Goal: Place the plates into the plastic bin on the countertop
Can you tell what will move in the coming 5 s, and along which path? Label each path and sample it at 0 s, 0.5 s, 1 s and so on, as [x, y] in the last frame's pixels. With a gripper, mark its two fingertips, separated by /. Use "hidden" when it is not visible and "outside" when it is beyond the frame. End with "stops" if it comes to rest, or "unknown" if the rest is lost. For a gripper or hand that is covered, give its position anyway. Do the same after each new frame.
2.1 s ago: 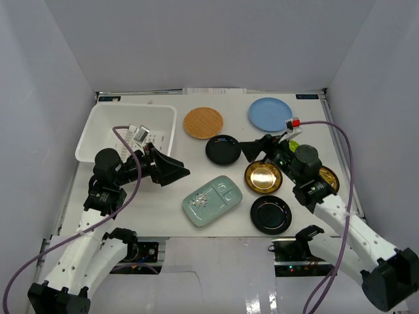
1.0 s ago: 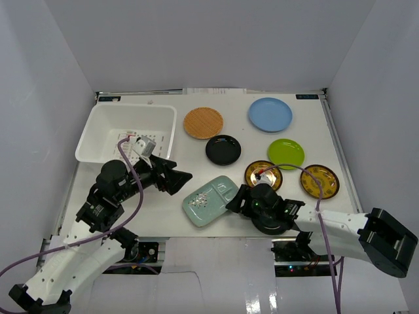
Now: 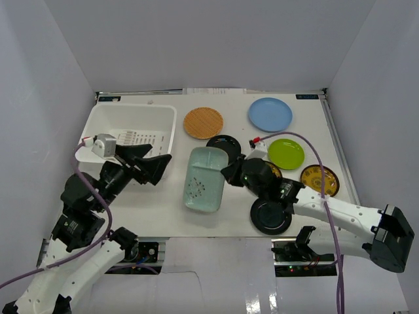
pale green rectangular plate: [206, 179] [153, 89] [134, 118] [134, 139] [140, 145] [142, 146] [142, 147] [142, 147] [142, 147] [142, 147] hidden
blue plate: [270, 114] [270, 114] [270, 114] [270, 114] [270, 114] [270, 114] [270, 114] [269, 112] [229, 87] [131, 111] [130, 149]
robot's left gripper: [152, 144]/[170, 154] [125, 131]/[143, 145] [142, 137]/[159, 148] [150, 140]/[167, 148] [147, 138]/[165, 145] [144, 140]/[164, 145] [154, 155]/[174, 161] [157, 155]/[177, 162] [148, 149]/[168, 156] [93, 148]/[112, 154] [107, 150]/[126, 152]
robot's right gripper: [222, 170]/[222, 170] [171, 81]/[171, 81] [148, 108]/[148, 108] [147, 132]/[147, 132] [137, 133]/[149, 130] [180, 104]/[189, 101] [247, 113]/[259, 108] [254, 118]/[254, 118] [206, 94]/[206, 94] [124, 146]/[124, 146] [124, 155]/[132, 137]

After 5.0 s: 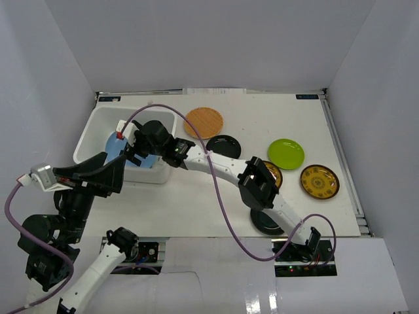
woven wicker plate: [203, 123] [203, 123] [203, 123] [202, 123] [199, 108] [145, 104] [127, 144] [135, 150] [137, 152] stops
robot's left gripper: [105, 151]/[124, 153] [146, 151]/[165, 151] [153, 164]/[172, 169] [153, 163]/[172, 169] [149, 162]/[168, 168] [131, 152]/[151, 158] [119, 153]/[139, 159] [138, 153]/[156, 152] [185, 162]/[195, 158] [208, 181]/[222, 173] [216, 164]/[222, 158]
robot's right gripper: [124, 156]/[131, 137] [201, 105]/[205, 104] [224, 115]/[234, 119] [217, 121]/[218, 122] [224, 99]/[224, 99] [158, 99]/[158, 99] [141, 135]/[141, 135] [141, 129]/[155, 127] [251, 134]/[258, 135] [285, 156]/[290, 160] [277, 166]/[284, 170]

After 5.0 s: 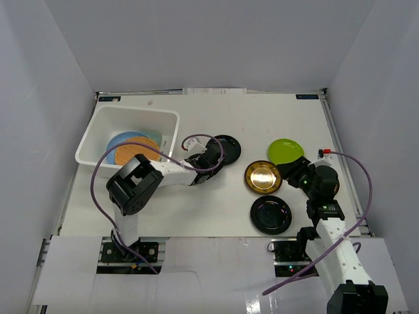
woven wicker plate: [137, 152] [137, 152] [136, 154] [137, 157] [137, 159] stops
small black plate: [223, 150] [225, 151] [212, 113] [149, 117] [141, 143] [139, 159] [139, 159] hidden hidden hidden hidden
yellow patterned plate: [263, 177] [263, 177] [262, 177] [246, 160] [195, 141] [152, 130] [139, 158] stops
robot's left gripper: [216, 165]/[223, 158] [212, 160]/[212, 160] [193, 125]/[193, 125] [127, 136]/[127, 136] [118, 157]/[123, 152] [98, 134]/[114, 117] [134, 132]/[148, 123] [194, 152]/[202, 152] [239, 210]/[254, 215] [256, 209]/[265, 212] [250, 209]/[250, 209]
robot's right gripper: [278, 165]/[284, 169] [276, 179]/[286, 186] [277, 184]/[278, 184] [265, 161]/[265, 161] [222, 141]/[222, 141] [169, 122]/[169, 122] [142, 139]/[154, 135] [245, 115]/[250, 116] [319, 159]/[326, 167] [324, 178]/[332, 193] [322, 187]/[325, 200]

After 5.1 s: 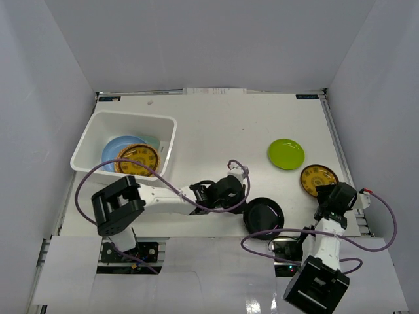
large black plate: [263, 218] [213, 126] [152, 123] [133, 150] [129, 152] [132, 155] [136, 158] hidden hidden hidden hidden
yellow patterned plate: [319, 181] [315, 175] [306, 143] [233, 125] [161, 128] [145, 143] [138, 159] stops
lime green plate: [286, 154] [283, 152] [283, 152] [283, 152] [283, 152] [283, 152] [283, 152] [280, 151] [254, 138] [177, 113] [134, 148]
robot's left gripper: [247, 207]/[247, 207] [191, 129]/[191, 129] [128, 131]/[128, 131] [117, 155]/[117, 155] [107, 151]/[122, 134] [112, 126]/[130, 115] [151, 143]/[162, 145] [178, 163]/[182, 177] [174, 152]/[181, 168] [156, 131]/[166, 155] [153, 131]/[166, 149]
robot's right gripper: [322, 187]/[325, 199] [322, 190]/[322, 190] [332, 154]/[332, 154] [242, 133]/[242, 133] [176, 124]/[176, 124] [143, 138]/[152, 136] [243, 124]/[259, 128] [292, 161]/[300, 170] [281, 144]/[281, 144] [183, 112]/[183, 112] [139, 148]/[147, 146]

